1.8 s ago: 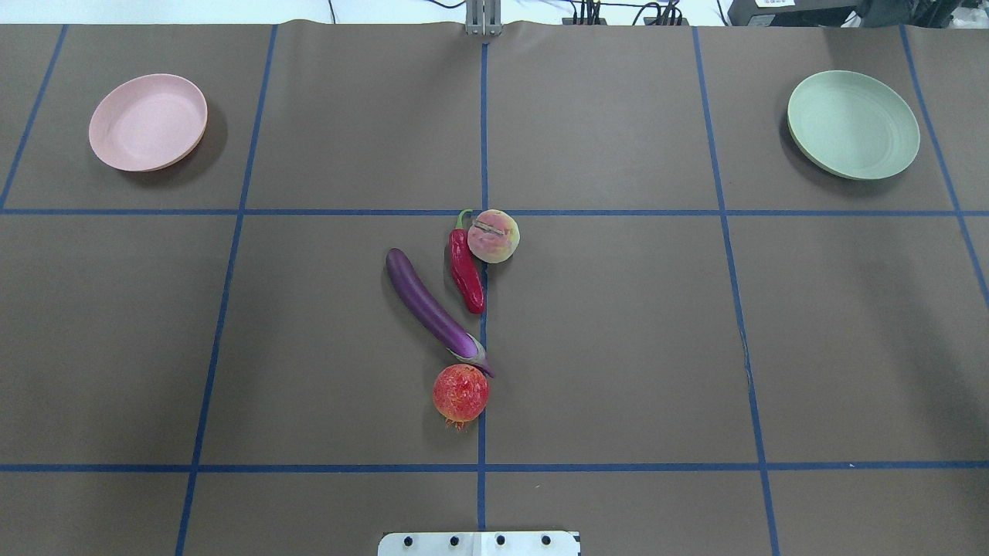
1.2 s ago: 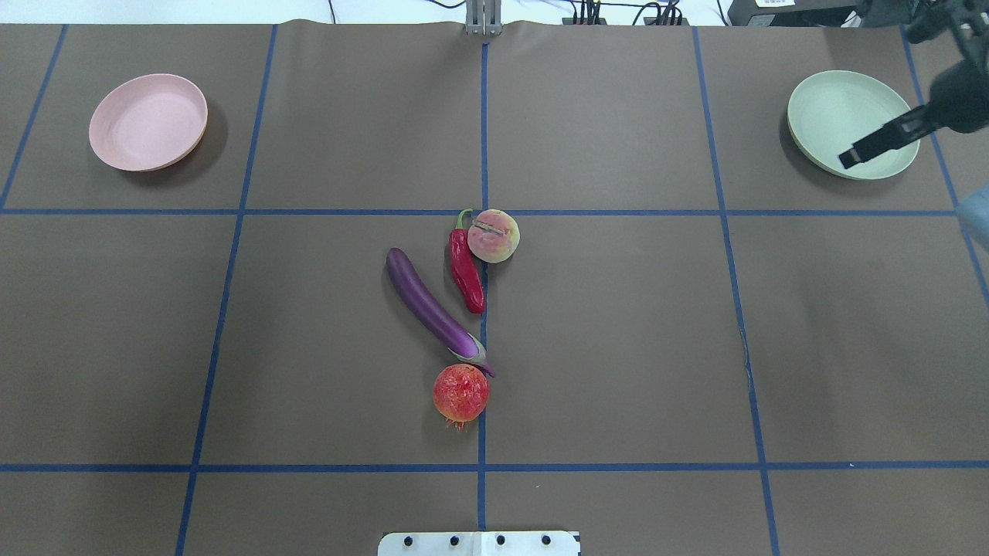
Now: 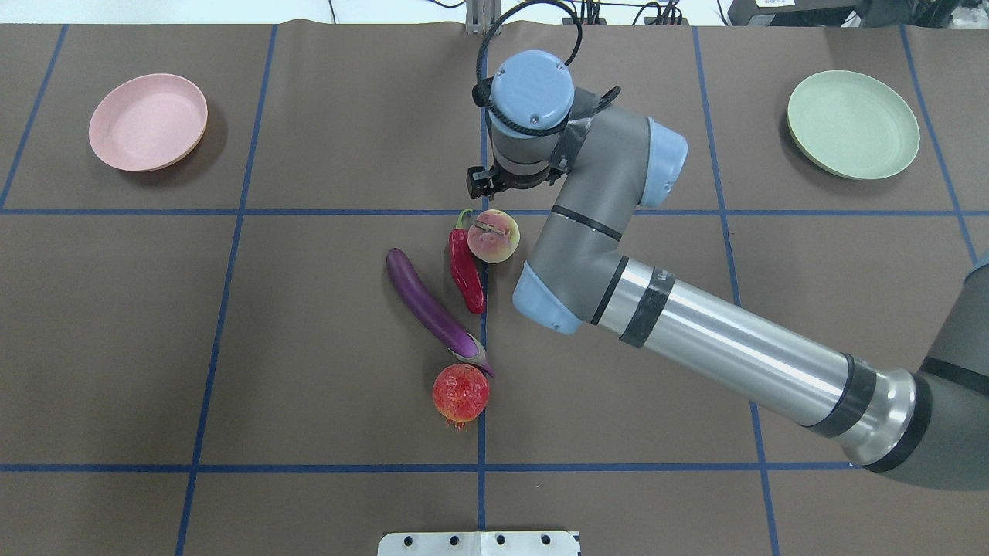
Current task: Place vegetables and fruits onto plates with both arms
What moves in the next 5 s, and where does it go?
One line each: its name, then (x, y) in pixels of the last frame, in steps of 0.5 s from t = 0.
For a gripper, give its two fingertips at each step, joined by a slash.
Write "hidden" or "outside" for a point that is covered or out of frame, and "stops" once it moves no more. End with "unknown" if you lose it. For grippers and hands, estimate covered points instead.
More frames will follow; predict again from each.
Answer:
peach: (493, 236) (491, 236) (489, 235) (489, 236) (538, 190) (728, 109) (822, 103) (874, 120) (879, 129) (882, 138) (886, 147)
robot's right gripper: (493, 193)/(548, 179) (468, 219)/(521, 205) (460, 228)/(513, 213) (470, 239)/(518, 224) (510, 196)/(555, 184) (694, 105)/(734, 88) (849, 104)/(880, 84) (861, 113)/(900, 93) (771, 84)/(821, 67) (610, 219)/(676, 206) (483, 349)/(549, 341)

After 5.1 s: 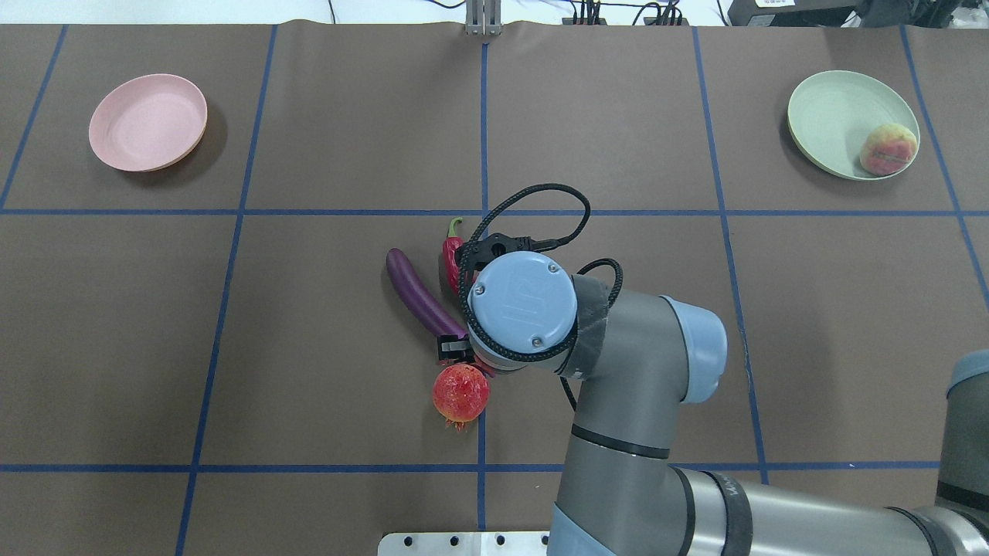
red pomegranate: (460, 394) (460, 394) (460, 394) (464, 389) (540, 269) (678, 143) (746, 105) (784, 97) (823, 89) (818, 96) (821, 123)
robot's right gripper: (469, 354)/(534, 346) (433, 371)/(495, 365) (432, 383)/(492, 379) (436, 378)/(484, 376) (496, 271)/(546, 267) (651, 130)/(697, 122) (770, 91)/(811, 81) (817, 102)/(862, 89) (843, 86)/(897, 77) (921, 79)/(977, 74) outside

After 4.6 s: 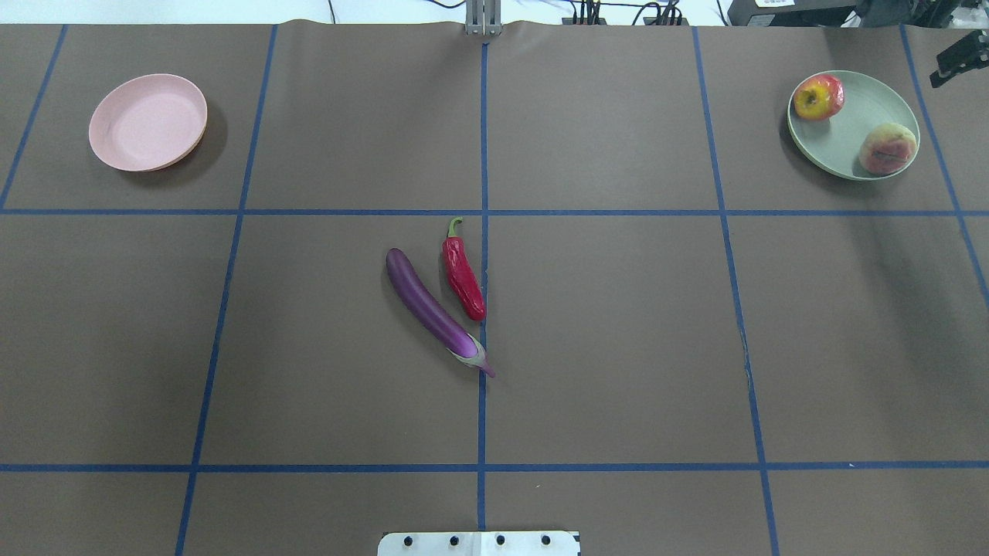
red pomegranate: (818, 97) (822, 127) stops
red chili pepper: (462, 273) (462, 273) (462, 273) (462, 273) (462, 273) (459, 269) (424, 216) (360, 139) (221, 78) (149, 108) (129, 113)
robot's left gripper: outside outside (182, 145)/(235, 150) (355, 209)/(415, 203) (433, 251)/(487, 239) (443, 265)/(470, 259) (430, 238)/(448, 236) (356, 133)/(374, 139) (219, 63)/(233, 77) (141, 89)/(156, 104) (135, 80)/(176, 116)
robot's right gripper: (932, 88)/(987, 82) outside outside stops

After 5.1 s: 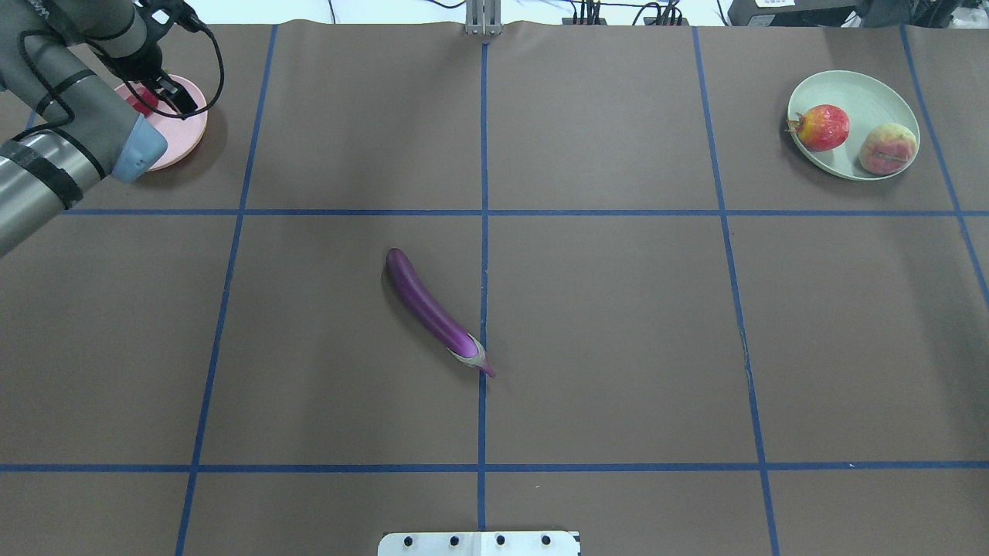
purple eggplant: (434, 312) (434, 312) (434, 312) (434, 315) (424, 335) (410, 327) (329, 240) (190, 130) (138, 106) (136, 117) (142, 126)
robot's left gripper: (144, 82)/(187, 116) (207, 106)/(261, 110) (308, 206)/(362, 184) (368, 304)/(419, 279) (385, 340)/(433, 317) (397, 321)/(420, 311) (318, 226)/(344, 224) (190, 120)/(214, 128) (139, 97)/(159, 109) (135, 93)/(162, 112) (100, 65)/(150, 91)

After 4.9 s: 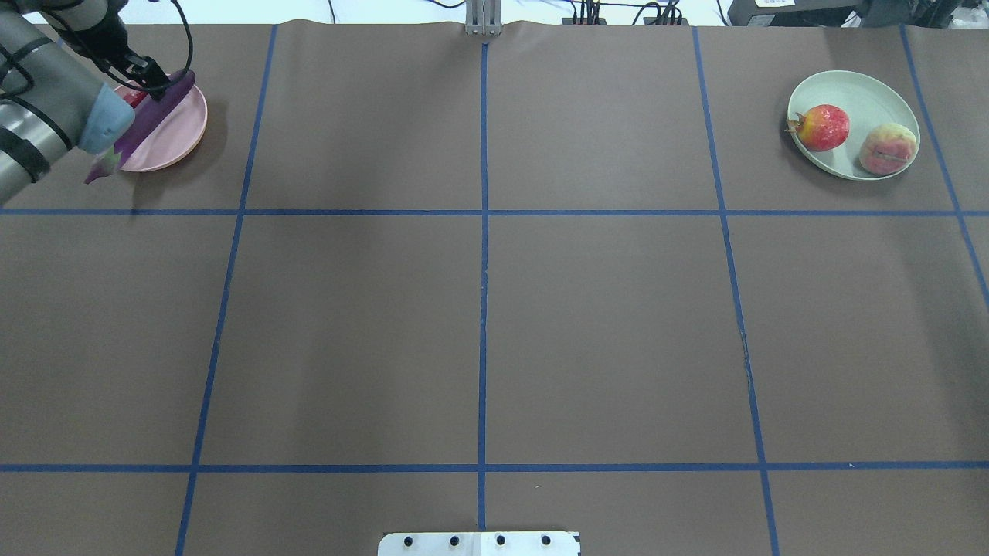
robot's left gripper: (109, 70)/(159, 98) outside/(53, 77) outside outside outside outside outside outside outside outside outside

